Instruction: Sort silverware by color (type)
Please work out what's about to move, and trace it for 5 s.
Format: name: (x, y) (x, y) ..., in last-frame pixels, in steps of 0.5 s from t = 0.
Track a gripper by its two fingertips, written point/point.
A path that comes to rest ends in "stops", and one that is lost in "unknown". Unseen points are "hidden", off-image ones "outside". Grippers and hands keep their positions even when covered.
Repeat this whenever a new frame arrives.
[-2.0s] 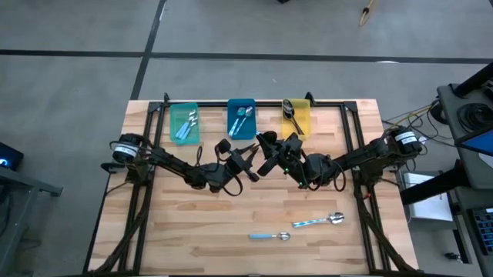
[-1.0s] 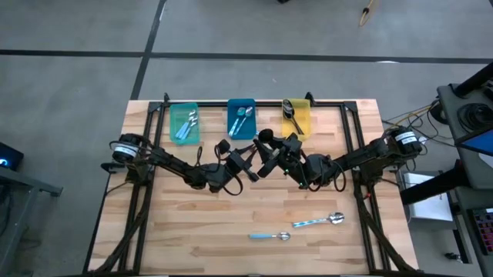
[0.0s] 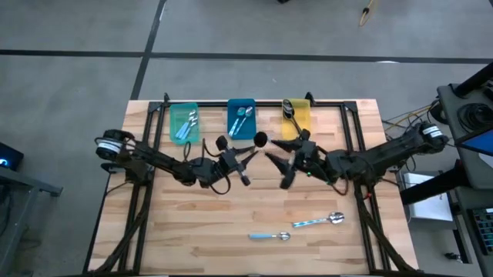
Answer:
black spoon: (258, 144) (250, 182) (251, 175) (252, 172) (256, 156) (263, 121) (280, 110) (289, 116) (293, 120) stops
robot's left gripper: (255, 147)/(257, 149) (255, 185)/(254, 188) (258, 178)/(257, 181) (258, 177)/(257, 180) (260, 163)/(258, 178) (242, 141)/(244, 156) (224, 130)/(228, 145) (218, 125)/(223, 140) stops
robot's right gripper: (266, 151)/(271, 141) (258, 182)/(259, 169) (247, 179)/(248, 168) (247, 172)/(247, 171) (253, 164)/(253, 163) (261, 126)/(262, 126) (264, 106)/(264, 106) (278, 105)/(278, 105) (289, 112)/(289, 112) (293, 115)/(293, 115) (294, 116)/(295, 116)

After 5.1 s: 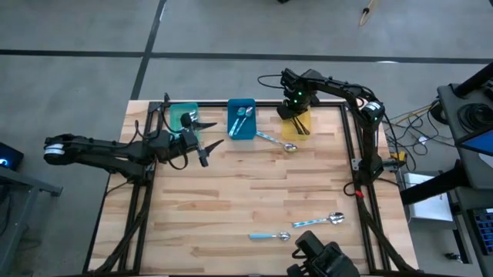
robot's left gripper: (217, 124)/(223, 138) (217, 124)/(223, 138) (217, 124)/(223, 138) (218, 129)/(224, 143) (226, 158)/(227, 172) (242, 183)/(242, 198) (251, 214)/(250, 230) (263, 228)/(261, 244) (270, 235)/(269, 250) (266, 230)/(266, 245) (266, 235)/(266, 239)
robot's right gripper: (294, 117)/(294, 117) (291, 117)/(296, 115) (287, 115)/(292, 112) (276, 157)/(278, 152) (279, 190)/(280, 184) (285, 210)/(285, 204) (300, 234)/(299, 228) stops

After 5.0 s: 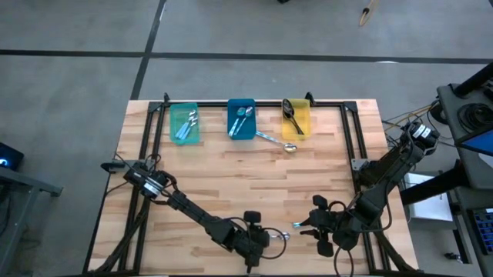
small spoon with light blue handle: (270, 236) (267, 234) (263, 222) (263, 222) (263, 222) (263, 222) (263, 221) (261, 218) (258, 212) (243, 190) (221, 166)
robot's left gripper: (266, 234)/(266, 240) (263, 233)/(263, 234) (262, 227)/(262, 227) (261, 229)/(261, 229) (263, 218)/(263, 222) (264, 215)/(265, 224) (266, 215)/(267, 223) (262, 216)/(263, 217) (260, 210)/(260, 211) (248, 190)/(248, 191) (209, 143)/(209, 144)
robot's right gripper: (301, 232)/(301, 227) (300, 231)/(300, 225) (297, 224)/(297, 218) (295, 219)/(296, 213) (295, 219)/(296, 213) (295, 216)/(295, 210) (295, 215)/(295, 209) (295, 215)/(295, 209) (295, 214)/(295, 209) (290, 202)/(291, 197) (277, 180)/(278, 177)

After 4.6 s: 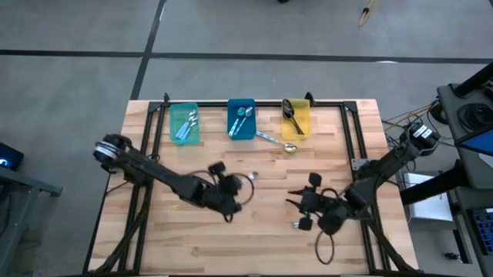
small spoon with light blue handle: (239, 185) (217, 162) (195, 139) (182, 125) (183, 124) (183, 125) (185, 125) (185, 125) (184, 126) (184, 126) hidden
robot's left gripper: (242, 182)/(243, 183) (201, 136)/(202, 137) (177, 123)/(178, 124) (179, 123)/(180, 123) (184, 120)/(185, 120) (186, 120)/(186, 120) (186, 123)/(187, 123) (187, 123)/(189, 124) (187, 122)/(189, 123) (186, 122)/(190, 124) (188, 118)/(193, 121)
robot's right gripper: (287, 199)/(289, 194) (275, 176)/(275, 174) (272, 162)/(272, 160) (270, 146)/(270, 145) stops

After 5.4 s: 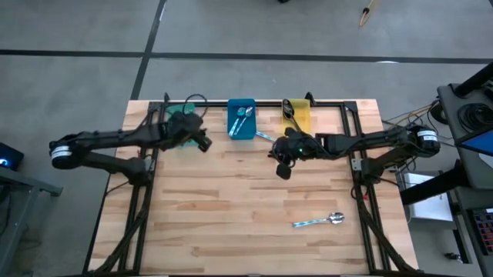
large spoon with blue patterned handle: (319, 221) (319, 221) (319, 221) hidden hidden (319, 221) (319, 220) (315, 213) (301, 208) (280, 195) (275, 189)
robot's left gripper: (201, 124)/(206, 128) (216, 153)/(218, 157) (221, 168)/(222, 173) (225, 175)/(226, 181) (226, 176)/(227, 181) (226, 172)/(228, 177) (230, 172)/(232, 177) (233, 171)/(235, 177) (234, 171)/(236, 176) (236, 182)/(237, 187) (235, 189)/(236, 194)
robot's right gripper: (268, 155)/(269, 153) (268, 184)/(268, 182) (275, 207)/(275, 205) (297, 223)/(297, 221) (315, 230)/(315, 228) (323, 223)/(323, 215) (322, 221)/(322, 214) (319, 216)/(319, 215) (305, 209)/(305, 208) (286, 193)/(286, 192) (272, 183)/(272, 183)

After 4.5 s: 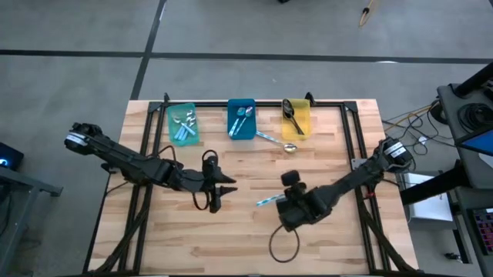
large spoon with blue patterned handle: (280, 195) (275, 189) (270, 183) (264, 177) (263, 177) (265, 178) (261, 173) (250, 160) (239, 153) (240, 158) (247, 165)
robot's left gripper: (236, 182)/(237, 187) (235, 189)/(236, 194) (240, 193)/(242, 203) (250, 187)/(253, 197) (253, 192)/(253, 195) (255, 192)/(255, 193) (254, 189)/(255, 190) (251, 176)/(251, 177) (241, 166)/(241, 167) (239, 173)/(239, 174) (245, 180)/(245, 181)
robot's right gripper: (286, 193)/(286, 192) (272, 183)/(272, 183) (269, 173)/(268, 173) (266, 174)/(265, 174) (264, 171)/(264, 171) (264, 173)/(261, 171) (263, 167)/(258, 164) (264, 158)/(262, 154) (285, 147)/(287, 142) (276, 163)/(276, 159) (268, 170)/(269, 161)

